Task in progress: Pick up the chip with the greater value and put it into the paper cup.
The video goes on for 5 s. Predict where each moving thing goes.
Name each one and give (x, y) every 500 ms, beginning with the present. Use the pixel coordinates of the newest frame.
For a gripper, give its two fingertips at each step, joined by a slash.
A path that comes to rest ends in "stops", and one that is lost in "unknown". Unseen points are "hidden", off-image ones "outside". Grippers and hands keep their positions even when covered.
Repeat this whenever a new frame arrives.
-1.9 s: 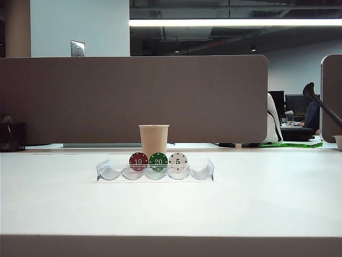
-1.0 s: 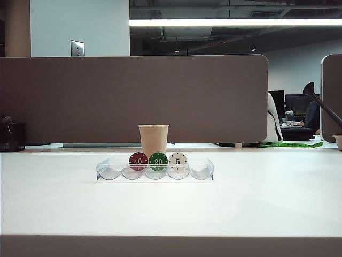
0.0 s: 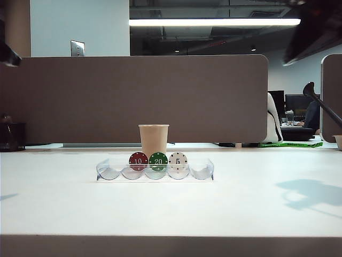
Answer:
robot's left gripper: (20, 61)/(20, 61) (50, 70)/(50, 70) (55, 53)/(55, 53) (79, 63)/(79, 63) (122, 72)/(126, 74) (132, 90)/(134, 94) (144, 91)/(146, 92) (148, 79)/(150, 79) (151, 108)/(153, 107) (150, 110)/(152, 110) (153, 108)/(154, 106)
robot's right gripper: (284, 59)/(284, 59) (237, 61)/(237, 61) (221, 56)/(221, 56) (220, 68)/(220, 68) (220, 75)/(220, 75) (223, 91)/(223, 91) (223, 96)/(223, 96) (222, 95)/(222, 95) (222, 95)/(222, 95) (222, 95)/(222, 95) (222, 98)/(222, 98)

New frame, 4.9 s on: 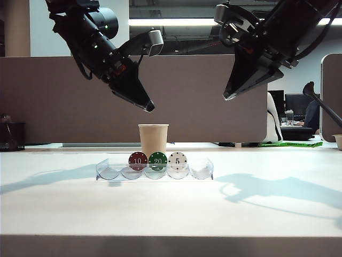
robot's left gripper: (153, 108)/(154, 107) (162, 121)/(163, 120) (163, 128)/(164, 128) (164, 134)/(165, 134) (164, 139)/(166, 140) (164, 140)/(166, 142) (161, 146)/(163, 148) (163, 145)/(165, 148) (163, 143)/(165, 146) (161, 151)/(163, 154) (161, 152)/(164, 154)
robot's right gripper: (222, 95)/(222, 95) (223, 106)/(223, 106) (223, 105)/(223, 105) (220, 103)/(220, 103) stops

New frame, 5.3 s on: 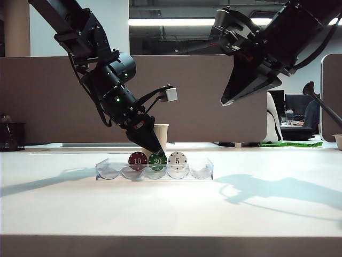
robot's left gripper: (162, 150)/(164, 153) (161, 156)/(163, 159) (159, 158)/(161, 160) (159, 158)/(161, 160) (160, 154)/(162, 156) stops
robot's right gripper: (219, 101)/(219, 101) (219, 101)/(219, 101) (219, 101)/(219, 101) (219, 101)/(219, 101) (219, 102)/(219, 102) (215, 109)/(215, 109) stops

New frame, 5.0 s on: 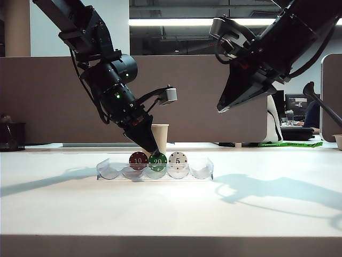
green 20 poker chip: (158, 162) (158, 159) (157, 148) (162, 111) (163, 97) (157, 100) (157, 108) hidden hidden hidden hidden
robot's left gripper: (160, 154)/(160, 154) (160, 154)/(160, 154) (160, 139)/(160, 139) (164, 101)/(165, 101) (164, 89)/(164, 89) (154, 91)/(154, 91) (156, 102)/(157, 103) (156, 102)/(157, 102) (155, 101)/(155, 101) (146, 79)/(146, 79) (142, 65)/(142, 65)
robot's right gripper: (215, 108)/(215, 108) (215, 108)/(215, 108) (215, 108)/(215, 108) (215, 108)/(215, 108) (210, 86)/(210, 86) (210, 85)/(210, 85) (210, 88)/(210, 88) (210, 88)/(210, 88) (213, 87)/(213, 87) (257, 61)/(257, 61) (328, 47)/(328, 47)

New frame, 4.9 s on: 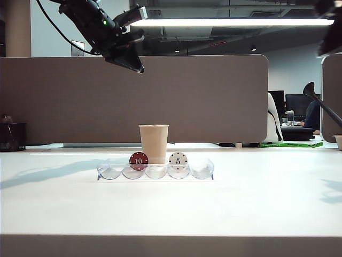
robot's left gripper: (143, 69)/(143, 69) (138, 41)/(138, 41) (129, 25)/(130, 25) (123, 11)/(123, 11) (101, 18)/(101, 18) (66, 23)/(66, 22) (10, 7)/(11, 7) outside outside outside outside
robot's right gripper: (317, 51)/(317, 51) outside outside outside outside outside outside outside stops

